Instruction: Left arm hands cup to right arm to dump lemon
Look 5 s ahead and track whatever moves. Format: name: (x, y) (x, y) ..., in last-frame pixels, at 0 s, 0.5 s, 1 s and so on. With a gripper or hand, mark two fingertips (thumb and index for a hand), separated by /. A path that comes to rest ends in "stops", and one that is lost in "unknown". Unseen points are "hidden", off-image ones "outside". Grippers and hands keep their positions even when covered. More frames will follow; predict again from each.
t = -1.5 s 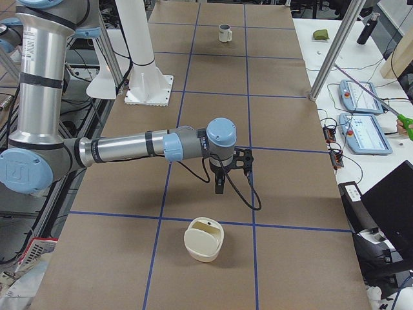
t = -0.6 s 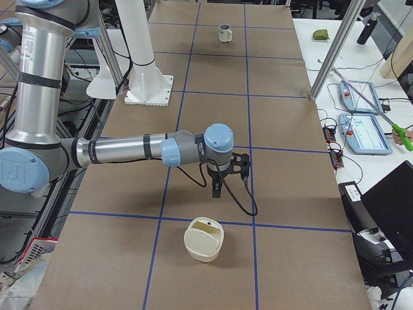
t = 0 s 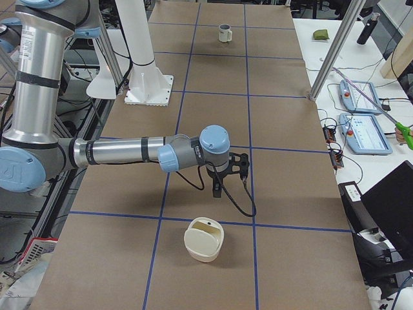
white mug: (225, 33) (225, 33) (225, 33) (225, 33) (229, 34) (234, 36) (238, 38) (242, 46) (246, 54) (249, 62) (242, 70)
robot's left gripper: outside/(232, 0) (233, 3)/(232, 8) (229, 14)/(228, 20) (226, 21)/(225, 27) (226, 25)/(225, 30) (228, 31)/(227, 31) (237, 33)/(237, 33) (242, 42)/(242, 42) (246, 49)/(246, 49) (245, 58)/(245, 58) (239, 63)/(239, 64)
robot's right gripper: (220, 172)/(219, 193) (222, 170)/(221, 191) (221, 167)/(222, 187) (222, 163)/(224, 182) (221, 160)/(223, 180) (223, 154)/(225, 173) (234, 129)/(234, 147) (242, 100)/(242, 116) (237, 80)/(239, 95) (226, 75)/(229, 86) (224, 72)/(227, 83)

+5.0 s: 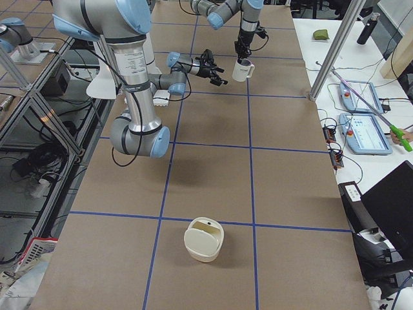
white mug: (242, 70) (239, 72) (235, 75) (233, 76) (231, 76) (229, 77) (229, 77) (230, 80) (234, 91) (239, 102) (238, 122)
robot's left gripper: (239, 63)/(239, 64) (233, 67)/(233, 67) (230, 69)/(230, 69) (227, 70)/(228, 70) (225, 70)/(225, 71) (224, 70)/(224, 70) (223, 70)/(224, 70) (225, 61)/(230, 67) (233, 48)/(242, 55) (240, 45)/(248, 53) (243, 45)/(250, 52)
robot's right gripper: (224, 72)/(227, 83) (225, 73)/(228, 84) (225, 73)/(228, 84) (225, 74)/(228, 84) (225, 74)/(229, 84) (226, 75)/(229, 85) (227, 76)/(229, 85) (226, 76)/(229, 85) (230, 78)/(234, 86) (241, 96)/(242, 105) (238, 122)/(239, 136)

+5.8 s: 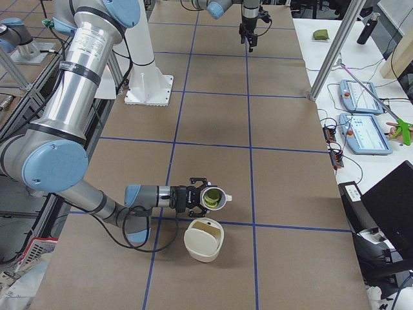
white mug: (214, 198) (211, 200) (207, 202) (204, 203) (202, 204) (201, 209) (201, 213) (202, 211) (215, 192) (232, 167) (249, 143)
human hand: (387, 123)/(389, 135) (388, 125)/(389, 135) (390, 127)/(389, 135) (390, 128)/(390, 135) (391, 129)/(390, 136) (393, 129)/(391, 137) stops
robot's left gripper: (243, 45)/(250, 53) (243, 44)/(250, 52) (243, 44)/(250, 52) (243, 44)/(250, 51) (244, 42)/(252, 49) (246, 39)/(253, 46) (247, 35)/(254, 42) (247, 33)/(254, 41) (246, 34)/(254, 41) (246, 35)/(253, 42) (247, 37)/(254, 45)
robot's right gripper: (216, 191)/(215, 211) (212, 199)/(210, 219) (212, 194)/(210, 212) (210, 192)/(207, 205) (208, 197)/(204, 205) (210, 200)/(205, 202) (208, 211)/(203, 206) (209, 212)/(204, 204) (222, 192)/(215, 189) (243, 155)/(236, 164) (258, 117)/(254, 133)

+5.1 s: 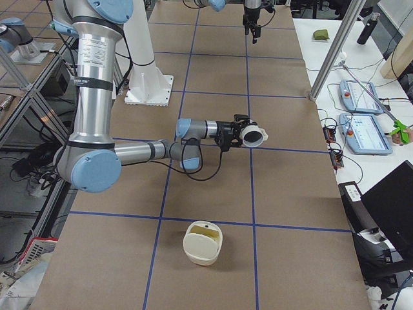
white mug: (254, 136) (247, 114) (241, 92) (235, 74) (234, 73) stops
robot's left gripper: (248, 37)/(254, 46) (247, 38)/(253, 47) (241, 43)/(247, 51) (233, 49)/(238, 58) (231, 53)/(235, 61) (229, 56)/(232, 63) (227, 59)/(229, 64) stops
robot's right gripper: (259, 106)/(255, 122) (246, 87)/(244, 100) (240, 80)/(239, 90) (236, 73)/(235, 82) (234, 72)/(234, 81) stops

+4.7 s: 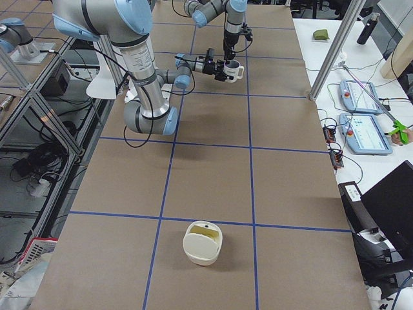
white mug: (232, 71) (231, 71) (230, 70) (231, 67) (233, 58) (232, 47) (231, 36) (231, 31) (230, 31) stops
robot's left gripper: (225, 61)/(227, 65) (225, 61)/(227, 64) (226, 62)/(226, 63) (227, 59)/(227, 60) (232, 50)/(232, 50) (233, 36)/(234, 37) (231, 27)/(231, 28) (230, 20)/(230, 20) (229, 21)/(229, 21) (229, 22)/(229, 23) (227, 25)/(227, 25)
robot's right gripper: (234, 70)/(233, 79) (233, 70)/(233, 79) (233, 69)/(232, 78) (231, 74)/(230, 83) (230, 80)/(229, 90) (239, 87)/(239, 98) (255, 98)/(257, 109) (261, 119)/(266, 131) (255, 130)/(261, 144) stops

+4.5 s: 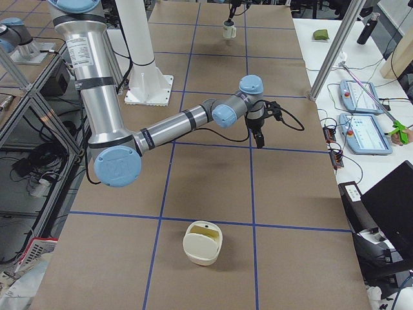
robot's left gripper: (229, 22)/(229, 22) (227, 24)/(227, 25) (227, 25)/(227, 26) (236, 8)/(235, 13) outside outside stops
robot's right gripper: (254, 133)/(259, 147) (254, 132)/(259, 146) (253, 131)/(258, 145) (255, 133)/(259, 149) (252, 150)/(258, 169) (244, 169)/(248, 189) (234, 182)/(237, 204) (232, 183)/(234, 205) (233, 178)/(235, 199) stops

